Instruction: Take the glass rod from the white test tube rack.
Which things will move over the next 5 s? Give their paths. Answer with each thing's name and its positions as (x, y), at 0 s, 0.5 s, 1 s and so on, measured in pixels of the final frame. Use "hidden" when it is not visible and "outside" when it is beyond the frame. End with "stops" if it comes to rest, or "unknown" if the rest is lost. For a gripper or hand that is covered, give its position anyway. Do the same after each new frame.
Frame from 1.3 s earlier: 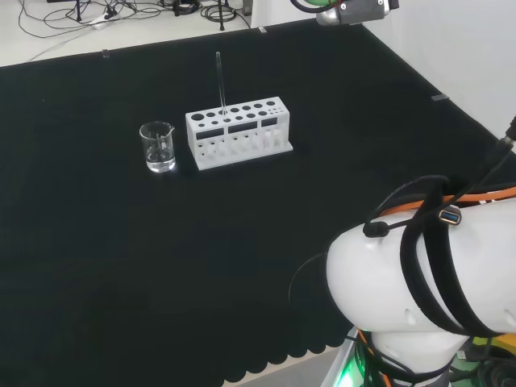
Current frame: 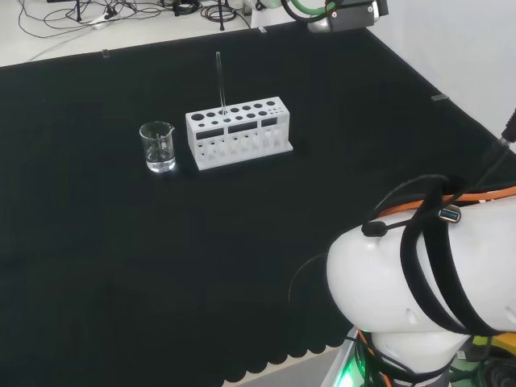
robot hand: (248, 4) (237, 4) hidden hidden hidden (220, 7) (206, 16) (206, 41) (208, 53) (211, 65) (213, 69)

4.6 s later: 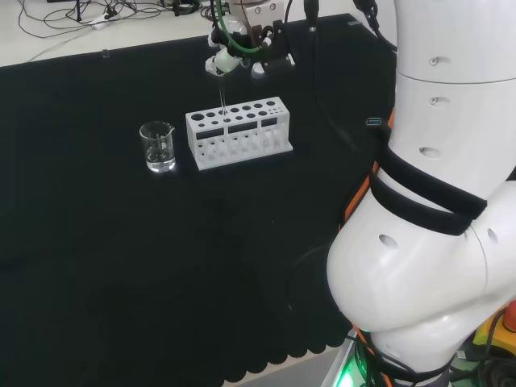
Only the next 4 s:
clear glass rod: (223, 101) (223, 101) (223, 101) (223, 100) (223, 100) (221, 93) (217, 76) (214, 58) (211, 48)
robot hand: (211, 68) (214, 69) (212, 69) (214, 68) (215, 67) (215, 60) (212, 44) (209, 27) (207, 18)

